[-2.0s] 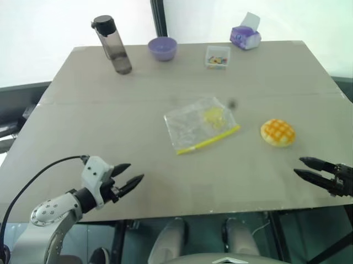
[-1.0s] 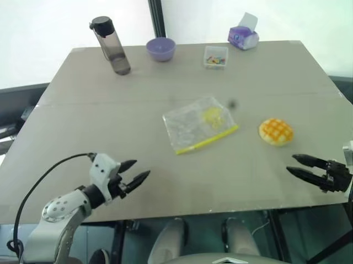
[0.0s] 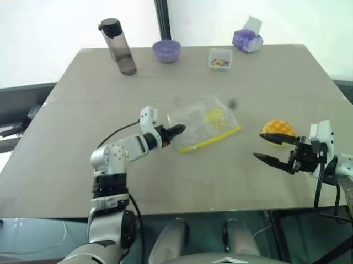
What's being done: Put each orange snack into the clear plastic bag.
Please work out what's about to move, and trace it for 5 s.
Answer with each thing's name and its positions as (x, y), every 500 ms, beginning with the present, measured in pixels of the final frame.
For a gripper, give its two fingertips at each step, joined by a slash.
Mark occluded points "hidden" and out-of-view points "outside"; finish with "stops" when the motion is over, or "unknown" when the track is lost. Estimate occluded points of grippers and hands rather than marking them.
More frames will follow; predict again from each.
clear plastic zip bag with yellow seal: (203, 125) (208, 126) (206, 134) (208, 113) (207, 113) (212, 110) (220, 104) (210, 100) (214, 96) (210, 97) (207, 98)
round orange waffle-patterned bun: (279, 133) (279, 133) (277, 131) (275, 131) (276, 131) (276, 131) (275, 131) (275, 129) (272, 129) stops
left gripper: (185, 127)/(183, 130) (188, 131)/(186, 133) (192, 138)/(190, 139) (196, 118)/(196, 120) (198, 117)/(197, 119) (190, 116)/(189, 118) (176, 114)/(175, 118) (188, 86)/(203, 94) (191, 96)/(208, 111) (194, 98)/(205, 106) (197, 100)/(199, 102)
right gripper: (259, 135)/(253, 154) (241, 132)/(234, 149) (229, 121)/(223, 136) (237, 123)/(231, 138) (231, 117)/(226, 132) (234, 105)/(231, 114) (243, 88)/(241, 90) (228, 90)/(227, 92) (222, 88)/(221, 90) (216, 90)/(215, 91) (212, 90)/(211, 92)

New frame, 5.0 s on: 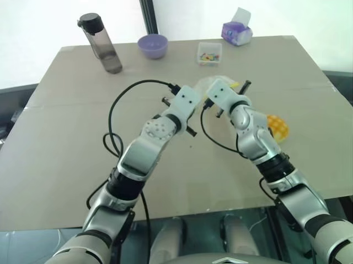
clear plastic zip bag with yellow seal: (207, 98) (202, 101) (202, 102) (202, 104) (201, 106) (201, 106) (201, 105) (201, 103) (206, 105) (208, 105) (207, 108)
round orange waffle-patterned bun: (271, 128) (271, 128) (271, 128) (271, 128) (270, 128) (271, 128) (272, 129) (269, 129) (239, 116) (229, 116) (224, 110)
left gripper: (197, 100)/(199, 102) (193, 103)/(195, 104) (194, 104)/(196, 106) (196, 106)/(198, 107) (199, 108)/(200, 109) (200, 110)/(201, 111) (197, 110)/(199, 112) (195, 111)/(197, 112) (201, 113)/(203, 114) (206, 116)/(208, 118) (214, 124)/(215, 126)
right gripper: (212, 90)/(211, 92) (232, 89)/(227, 96) (229, 92)/(220, 94) (224, 96)/(216, 104) (220, 98)/(212, 115) (226, 99)/(217, 120) (251, 113)/(245, 124) (268, 124)/(264, 126) (241, 108)/(235, 114) (230, 109)/(225, 116) (224, 106)/(221, 112)

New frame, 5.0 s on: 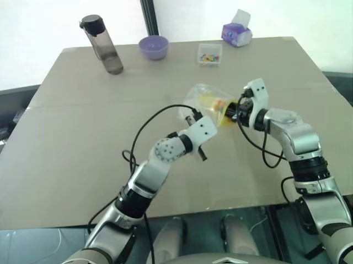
clear plastic zip bag with yellow seal: (207, 108) (201, 112) (199, 111) (199, 112) (197, 113) (195, 114) (196, 114) (199, 113) (202, 113) (203, 113) (205, 112)
round orange waffle-patterned bun: (224, 110) (215, 114) (215, 116) (214, 115) (211, 113) (209, 112) (208, 112) (208, 109) (208, 106) (209, 113) (210, 110)
left gripper: (214, 124)/(215, 126) (209, 124)/(211, 126) (202, 126)/(204, 128) (202, 131)/(204, 132) (203, 131)/(205, 133) (203, 130)/(205, 132) (200, 128)/(202, 130) (202, 130)/(204, 131) (204, 131)/(206, 133) (205, 125)/(207, 127) (206, 121)/(208, 123)
right gripper: (224, 106)/(221, 112) (234, 98)/(217, 110) (240, 114)/(225, 123) (230, 116)/(219, 120) (223, 115)/(218, 118) (219, 114)/(216, 116) (218, 115)/(215, 117) (219, 111)/(216, 114) (220, 107)/(217, 111) (230, 113)/(221, 124) (239, 106)/(231, 123)

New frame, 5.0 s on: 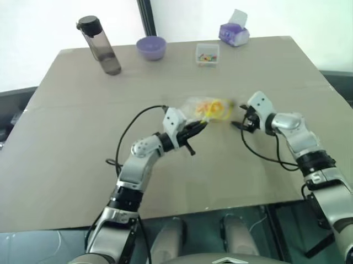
clear plastic zip bag with yellow seal: (205, 112) (213, 109) (222, 107) (226, 106) (222, 108) (222, 110) (222, 112) stops
round orange waffle-patterned bun: (210, 110) (216, 109) (224, 107) (227, 107) (226, 110) (227, 112) (227, 113) stops
left gripper: (206, 121)/(208, 123) (204, 114)/(206, 116) (202, 105)/(204, 107) (201, 100)/(202, 102) (204, 104)/(205, 106) (203, 105)/(205, 108) (203, 106)/(205, 109) (203, 108)/(205, 110) stops
right gripper: (239, 106)/(231, 123) (246, 97)/(240, 111) (255, 92)/(251, 102) (257, 88)/(253, 105) (220, 83)/(215, 106) (206, 92)/(204, 106) (204, 99)/(203, 111) (203, 105)/(203, 110) (202, 104)/(203, 114) (203, 106)/(203, 111) (204, 107)/(204, 109)

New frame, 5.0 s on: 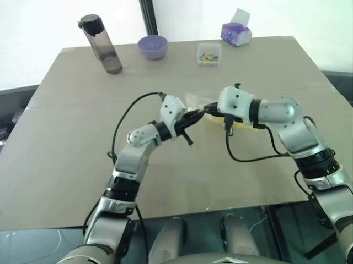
clear plastic zip bag with yellow seal: (221, 113) (221, 114) (221, 114) (221, 114) (221, 114) (221, 114) (221, 114) (220, 112) (220, 111) (221, 111) (225, 80)
round orange waffle-patterned bun: (225, 115) (223, 115) (224, 116) (225, 117) (225, 118) (225, 117) (225, 117) (225, 115) (223, 112) (223, 111) (227, 86)
left gripper: (204, 109)/(205, 112) (204, 112)/(206, 114) (204, 112)/(206, 114) (205, 113)/(207, 115) (205, 112)/(207, 114) (204, 111)/(206, 113) (203, 110)/(205, 112) (200, 107)/(201, 110) (195, 105)/(196, 108) (194, 106)/(196, 108) (196, 64)/(198, 67)
right gripper: (204, 107)/(204, 109) (206, 106)/(205, 109) (205, 109)/(206, 113) (205, 105)/(205, 117) (205, 105)/(206, 117) (207, 107)/(208, 115) (210, 109)/(210, 114) (216, 109)/(216, 113) (237, 108)/(237, 112) (248, 107)/(248, 111) (258, 58)/(256, 63)

